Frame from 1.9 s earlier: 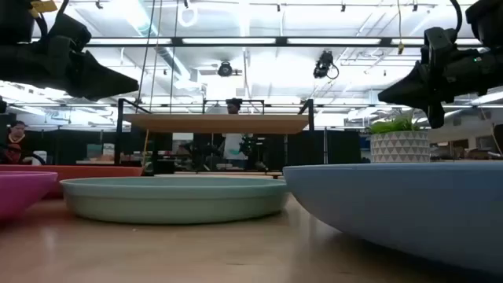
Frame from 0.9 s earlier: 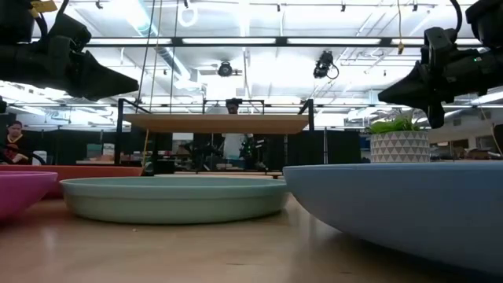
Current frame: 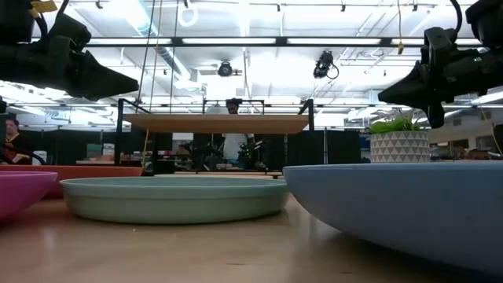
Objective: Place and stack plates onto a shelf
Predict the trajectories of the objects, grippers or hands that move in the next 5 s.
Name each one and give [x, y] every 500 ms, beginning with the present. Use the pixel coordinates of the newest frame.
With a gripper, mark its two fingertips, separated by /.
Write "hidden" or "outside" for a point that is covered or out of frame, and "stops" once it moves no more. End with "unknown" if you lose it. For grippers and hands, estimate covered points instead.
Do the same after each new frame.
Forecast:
dark green plate: hidden hidden hidden hidden hidden hidden hidden hidden [425, 156] [378, 115] [302, 72]
robot's left gripper: [137, 88]/[136, 85] [138, 79]/[137, 70] outside outside [126, 33]/[115, 21] [136, 56]/[127, 46] [136, 57]/[127, 47] [136, 58]/[127, 48] [134, 62]/[125, 52] stops
robot's right gripper: [377, 97]/[377, 99] [376, 97]/[377, 97] [374, 67]/[374, 69] [365, 60]/[365, 61] [335, 69]/[335, 70] [364, 131]/[364, 130] [412, 166]/[410, 160] [421, 179]/[419, 173] [426, 173]/[426, 173] [385, 105]/[385, 105] [299, 58]/[299, 58]

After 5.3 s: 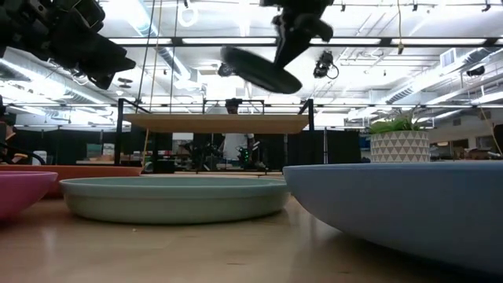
dark green plate: [261, 70] [260, 98] [260, 106] stops
orange-red plate: [53, 182] [53, 182] [53, 182] [53, 182] [53, 182] [52, 182] [59, 180] [111, 114] [190, 50] [242, 63] [253, 86]
robot's left gripper: [133, 65]/[124, 55] [129, 75]/[120, 65] [125, 53]/[115, 39] [84, 99]/[68, 85] [76, 118]/[63, 104] [88, 164]/[82, 163] [58, 192]/[51, 195] [61, 113]/[60, 113] [177, 21]/[177, 21] [228, 59]/[228, 59] [246, 80]/[246, 80]
robot's right gripper: [276, 71]/[275, 71] [278, 95]/[277, 95] [280, 85]/[277, 83] [286, 65]/[286, 64] [297, 81]/[297, 78] [322, 95]/[322, 91] [322, 91]/[322, 86] [327, 86]/[327, 82] [349, 106]/[349, 103] [346, 97]/[347, 94] [345, 96]/[346, 94]

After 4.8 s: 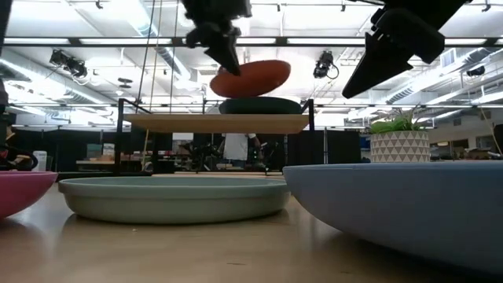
orange-red plate: [250, 79] [257, 95] [260, 101] stops
peach plate: [207, 185] [207, 185] [207, 185] [207, 185] [207, 185] [207, 185] [191, 182] [188, 80] [173, 74] [175, 104] [183, 106]
robot's left gripper: [239, 74]/[239, 74] [248, 91]/[247, 91] [251, 64]/[248, 64] [190, 78]/[176, 74] [163, 147]/[148, 149] [157, 178]/[143, 182] [136, 180]/[135, 180] [154, 18]/[153, 17] [153, 79]/[152, 79] [164, 101]/[163, 101] [174, 102]/[173, 102]
robot's right gripper: [345, 96]/[346, 94] [345, 97]/[346, 94] [345, 96]/[346, 94] [343, 83]/[344, 82] [336, 79]/[338, 78] [336, 78]/[337, 78] [335, 78]/[336, 77] [334, 77]/[335, 76] [320, 75]/[322, 75] stops

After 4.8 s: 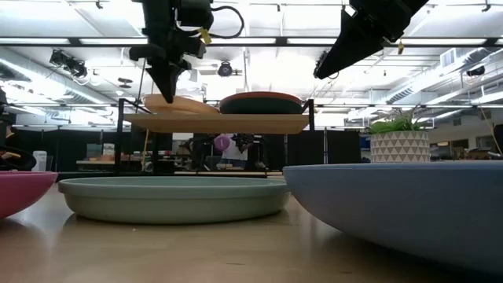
light green plate: [174, 200] [174, 200] [174, 200] [174, 200] [174, 200] [174, 200] [174, 200] [171, 200] [150, 196] [144, 135] [170, 53]
robot's left gripper: [170, 102]/[170, 102] [175, 102]/[174, 102] [176, 92]/[171, 92] [156, 78]/[142, 70] [35, 147]/[5, 136] outside [33, 166]/[1, 160] [114, 188]/[113, 186] [139, 184]/[139, 184] [164, 141]/[164, 141] [169, 53]/[170, 53]
robot's right gripper: [319, 77]/[320, 76] [319, 78]/[321, 77] [319, 78]/[321, 77] [323, 80]/[324, 79] [320, 78]/[321, 78] [316, 75]/[318, 75] [314, 73]/[316, 73] [310, 70]/[311, 70] stops

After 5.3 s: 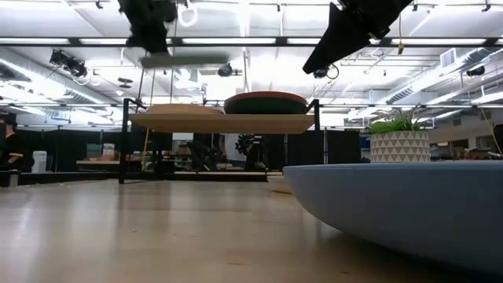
light green plate: [185, 61] [184, 98] [187, 104] stops
pink plate: hidden hidden hidden hidden hidden hidden hidden hidden [127, 31] [246, 40] [263, 82]
robot's left gripper: [168, 66]/[168, 66] [170, 96]/[170, 96] [172, 105]/[172, 105] [183, 81]/[187, 77] [129, 70]/[116, 57] [4, 125]/outside outside outside [196, 61]/[196, 60] [230, 54]/[230, 54] [233, 93]/[234, 92]
robot's right gripper: [305, 72]/[307, 71] [306, 71]/[307, 71] [306, 72]/[307, 71] [306, 73]/[307, 73] [304, 78]/[306, 77] [302, 76]/[304, 76] [300, 74]/[302, 74] [300, 74]/[302, 73] [333, 84]/[333, 83] [327, 77]/[327, 76] [322, 72]/[322, 72]

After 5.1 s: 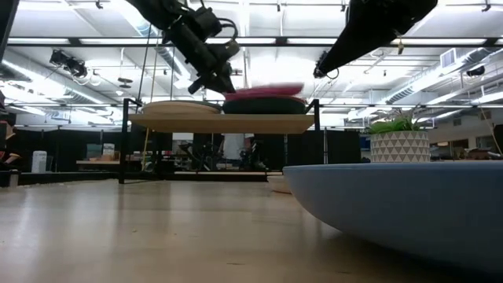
beige plate: [318, 185] [318, 185] [318, 185] [318, 185] [318, 185] [267, 110] [221, 55] [191, 70] [181, 97] [182, 105] [182, 105]
robot's left gripper: [232, 97]/[234, 95] [246, 58]/[246, 52] [260, 91]/[248, 95] [287, 148]/[274, 155] [287, 180]/[278, 188] [233, 153]/[232, 153] [193, 14]/[192, 13] [179, 70]/[179, 70] [185, 84]/[184, 83] [204, 60]/[199, 55] [221, 78]/[202, 76]
robot's right gripper: [322, 72]/[322, 71] [324, 78]/[325, 77] [347, 56]/[348, 57] [341, 60]/[343, 60] [340, 56]/[342, 56] [338, 54]/[340, 55] [337, 53]/[339, 54] [332, 48]/[334, 49] [331, 46]/[333, 47] [332, 46]/[333, 47] [346, 61]/[346, 63]

